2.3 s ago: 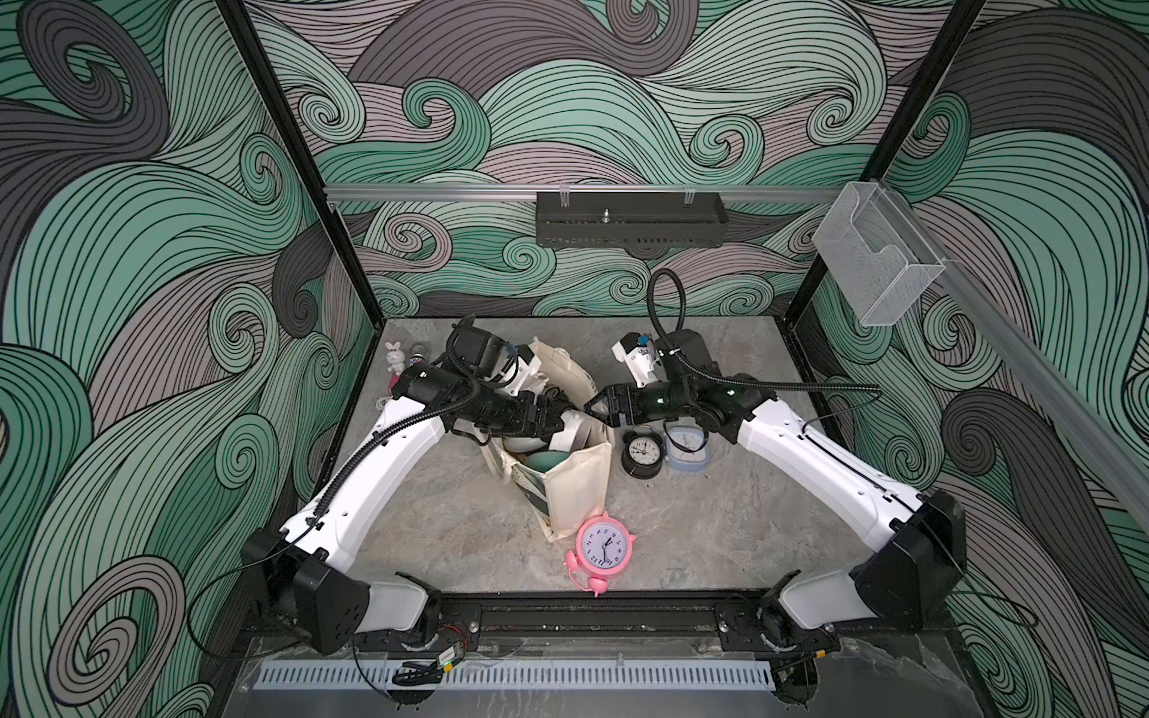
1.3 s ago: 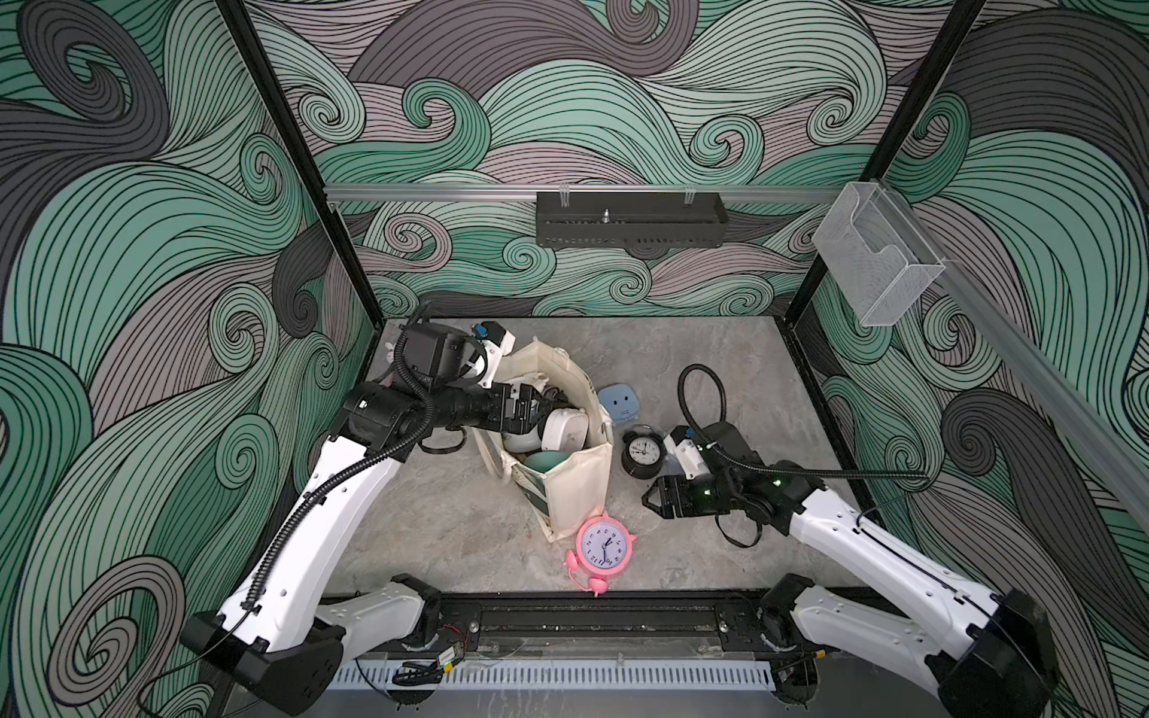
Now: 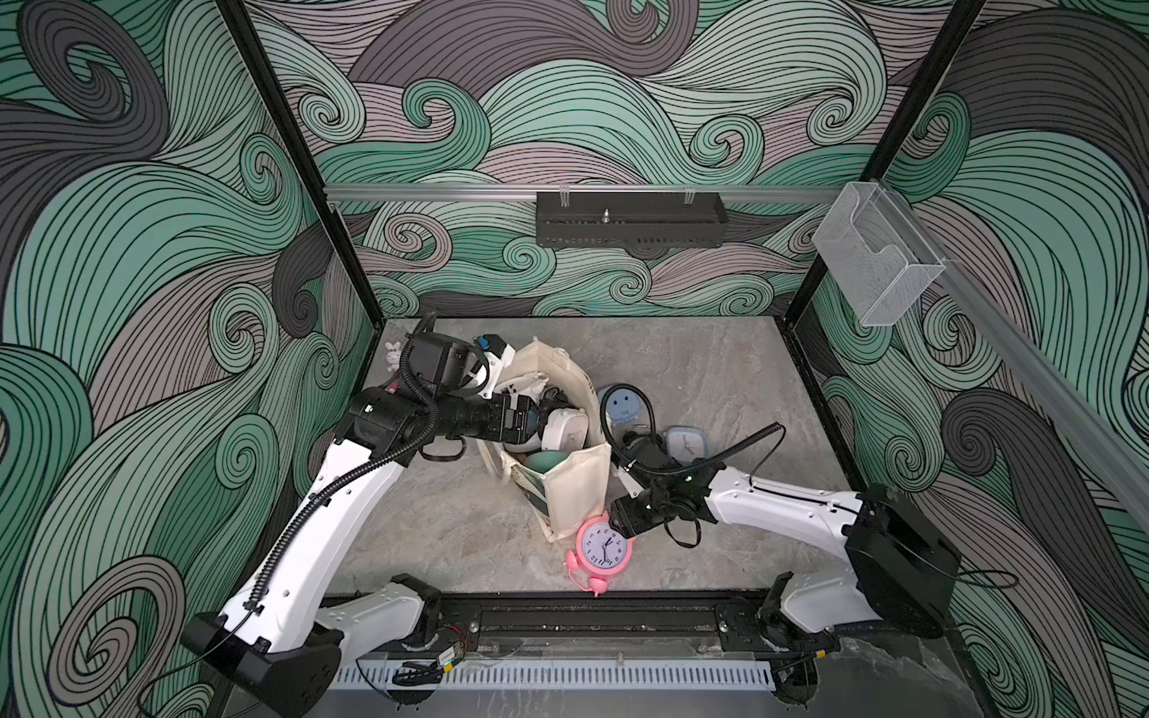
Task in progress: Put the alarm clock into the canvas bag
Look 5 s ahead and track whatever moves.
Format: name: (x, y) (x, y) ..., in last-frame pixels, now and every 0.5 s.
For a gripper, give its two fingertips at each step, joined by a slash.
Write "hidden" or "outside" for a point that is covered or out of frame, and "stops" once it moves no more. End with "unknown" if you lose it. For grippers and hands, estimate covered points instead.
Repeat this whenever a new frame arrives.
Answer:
pink twin-bell alarm clock: (601, 549) (607, 544) (634, 517) (661, 497) (666, 497) (666, 497) (666, 498) (668, 487) (672, 433) (670, 370) (663, 351)
robot's left gripper: (507, 414)/(547, 420) (508, 413)/(547, 419) (507, 413)/(547, 419) (507, 413)/(547, 419) (508, 414)/(548, 420) (506, 412)/(547, 419) (528, 417)/(565, 427) (559, 420)/(596, 431) (570, 397)/(606, 408) (611, 385)/(637, 398) (620, 378)/(640, 389)
robot's right gripper: (611, 526)/(634, 516) (618, 518)/(633, 511) (646, 491)/(660, 489) (684, 470)/(702, 474) (656, 466)/(698, 473) (641, 468)/(684, 472) (644, 470)/(677, 472) (644, 464)/(677, 465) (661, 398)/(691, 406) (675, 324)/(694, 345) (677, 305)/(687, 331)

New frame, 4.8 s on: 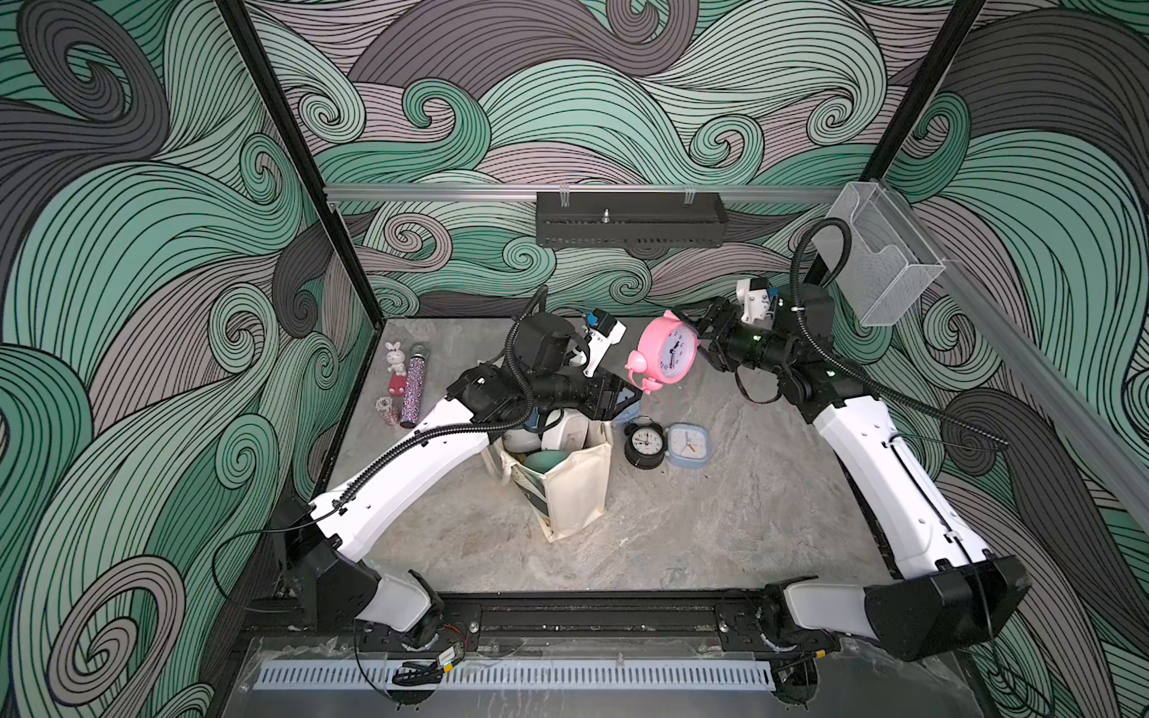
pink twin-bell alarm clock: (664, 352) (661, 348) (659, 348) (633, 344) (571, 359) (548, 374) (542, 395) (538, 413) (537, 424) (537, 433) (532, 436)
robot's left gripper: (618, 381)/(641, 395) (626, 373)/(640, 381) (633, 378)/(636, 380) (615, 379)/(617, 380) (549, 396)/(552, 396) (532, 406)/(534, 405) (525, 430)/(528, 429) (504, 432)/(533, 425) (505, 399)/(528, 398) (526, 429)/(545, 430) (524, 387)/(567, 389)
robot's right gripper: (676, 310)/(689, 335) (676, 307)/(685, 333) (675, 308)/(685, 334) (670, 305)/(680, 338) (662, 344)/(683, 369) (614, 389)/(644, 393) (596, 399)/(626, 396) (589, 400)/(618, 395) (589, 400)/(616, 396) (592, 395)/(625, 390) (681, 402)/(726, 410)

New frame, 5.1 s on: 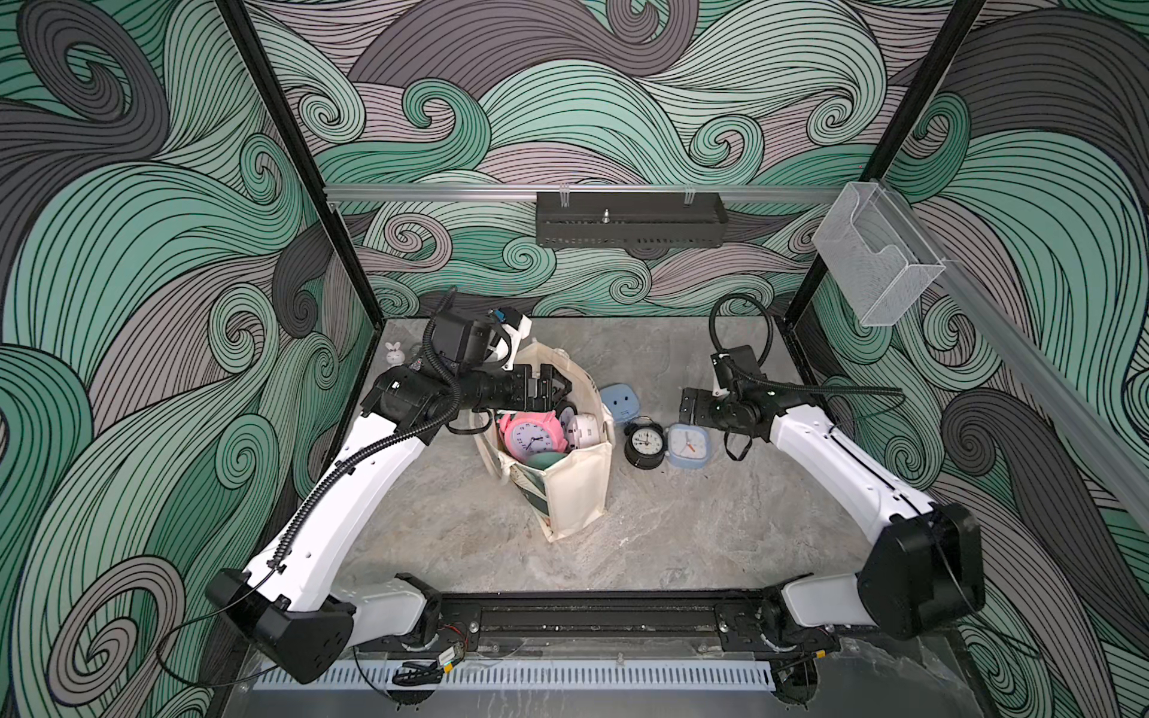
light blue square clock with white dial: (688, 445) (688, 445) (688, 445) (684, 445) (682, 418) (670, 388) (648, 362) (647, 366) (644, 367) (624, 363) (560, 382)
robot's left gripper: (528, 385)/(571, 387) (540, 384)/(581, 385) (536, 382)/(578, 385) (534, 382)/(576, 385) (536, 386)/(577, 388) (568, 387)/(602, 390) (604, 365)/(641, 375) (615, 362)/(647, 370) (626, 367)/(642, 369) (616, 364)/(633, 367) (537, 391)/(555, 391)
robot's right gripper: (682, 408)/(728, 417) (674, 424)/(717, 432) (669, 430)/(711, 440) (669, 429)/(707, 438) (674, 409)/(712, 421) (664, 346)/(692, 367) (641, 338)/(665, 358) (638, 340)/(661, 360) (638, 342)/(662, 360) (637, 342)/(667, 356) (652, 380)/(690, 388)

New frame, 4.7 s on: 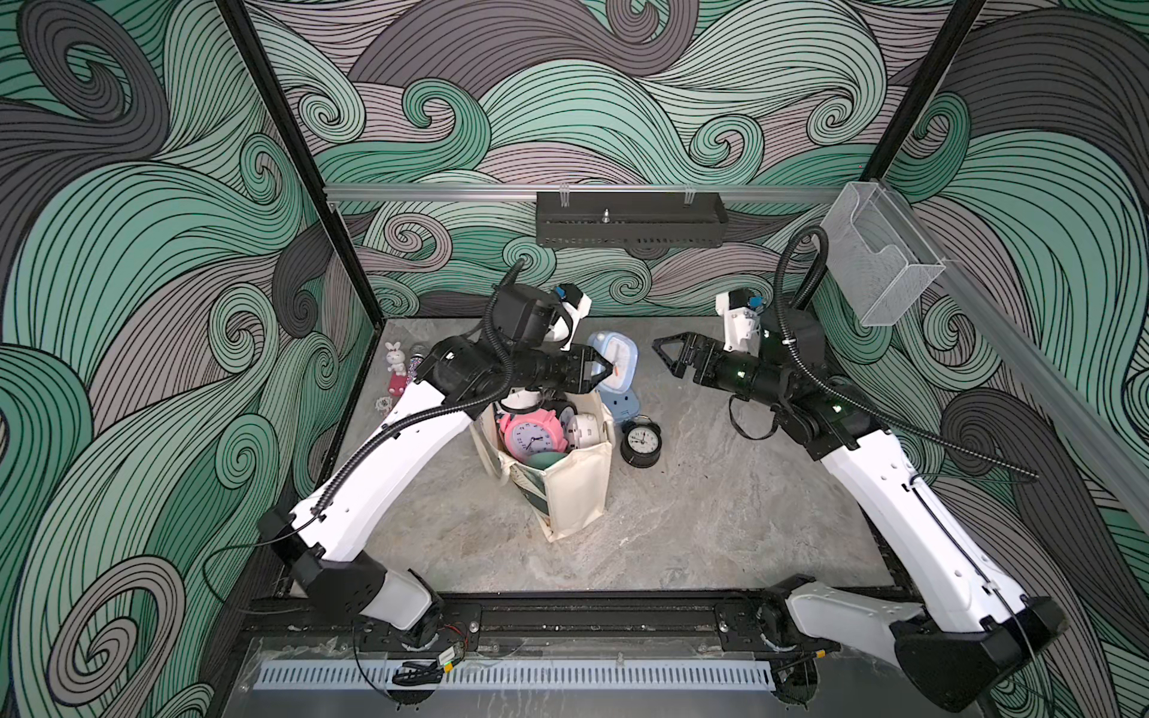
light blue square clock with white dial: (612, 361) (559, 390) (558, 406) (558, 412) (557, 418) stops
black round alarm clock: (641, 442) (641, 442) (641, 442) (641, 442) (641, 442) (641, 442) (641, 442) (647, 424) (648, 407) (640, 398) (632, 388)
robot's left gripper: (591, 366)/(609, 368) (534, 401)/(552, 399) (543, 412)/(560, 407) (523, 416)/(565, 403) (504, 391)/(550, 387) (505, 396)/(552, 397) (505, 402)/(552, 403) (506, 402)/(553, 404) (524, 387)/(568, 389) (571, 352)/(605, 353) (593, 370)/(616, 373)
robot's right gripper: (654, 344)/(688, 355) (653, 402)/(691, 410) (651, 420)/(691, 427) (644, 428)/(684, 432) (637, 433)/(677, 433) (627, 441)/(669, 444) (622, 441)/(663, 445) (629, 442)/(663, 444) (643, 391)/(678, 381) (625, 401)/(649, 367) (621, 407)/(641, 369)

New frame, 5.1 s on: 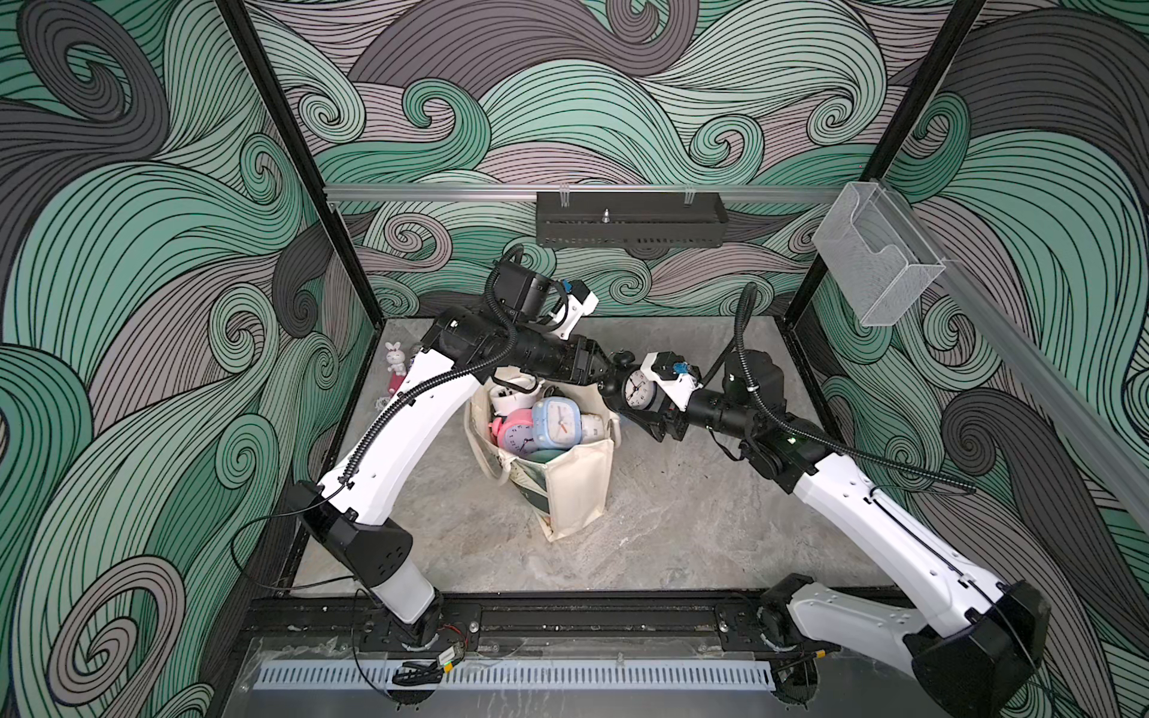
black round alarm clock: (630, 386) (630, 386) (613, 377) (557, 360) (527, 364) (532, 380) stops
robot's left gripper: (595, 370)/(615, 372) (607, 370)/(609, 370) (598, 367)/(600, 367) (554, 346)/(556, 345) (506, 356)/(508, 356) (508, 391)/(510, 390) (495, 407)/(505, 403) (471, 394)/(518, 382) (488, 381)/(537, 378) stops
robot's right gripper: (621, 408)/(641, 369) (620, 410)/(639, 371) (618, 409)/(642, 364) (627, 409)/(655, 367) (625, 408)/(656, 377) (624, 403)/(657, 375) (633, 379)/(675, 365) (631, 385)/(672, 374) (611, 400)/(648, 389) (604, 410)/(640, 400) (599, 404)/(634, 394)

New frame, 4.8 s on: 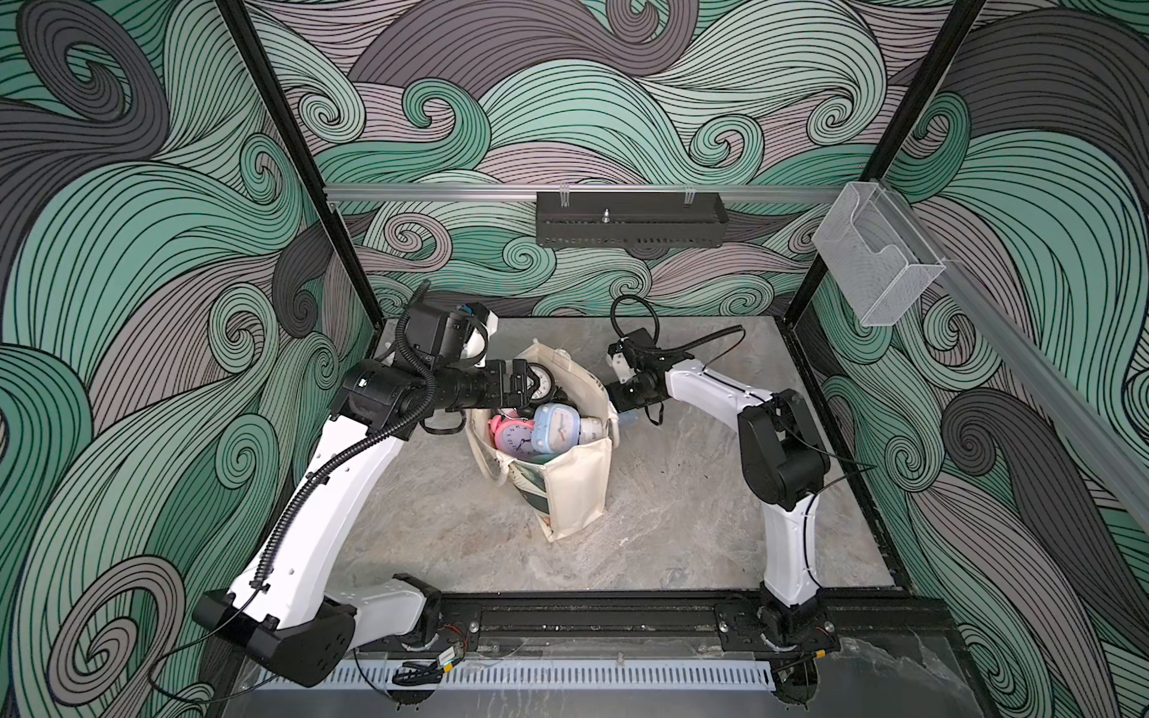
blue rounded square clock: (618, 402) (618, 402) (619, 401) (627, 392) (645, 368) (632, 381) (630, 384) (628, 386) (603, 376) (576, 373) (549, 393)
robot's left gripper: (490, 385)/(539, 383) (491, 386)/(539, 384) (496, 387)/(543, 384) (501, 388)/(546, 386) (538, 382)/(578, 379) (590, 379)/(628, 384) (602, 388)/(627, 390) (608, 389)/(624, 390) (602, 384)/(619, 384) (546, 379)/(565, 380) (530, 399)/(548, 398)
robot's right gripper: (600, 408)/(635, 398) (605, 406)/(640, 393) (604, 413)/(637, 401) (614, 399)/(647, 388) (629, 389)/(661, 364) (620, 409)/(644, 370) (618, 415)/(640, 374) (618, 416)/(640, 375) (618, 413)/(643, 369) (608, 405)/(633, 372) (591, 388)/(613, 369)

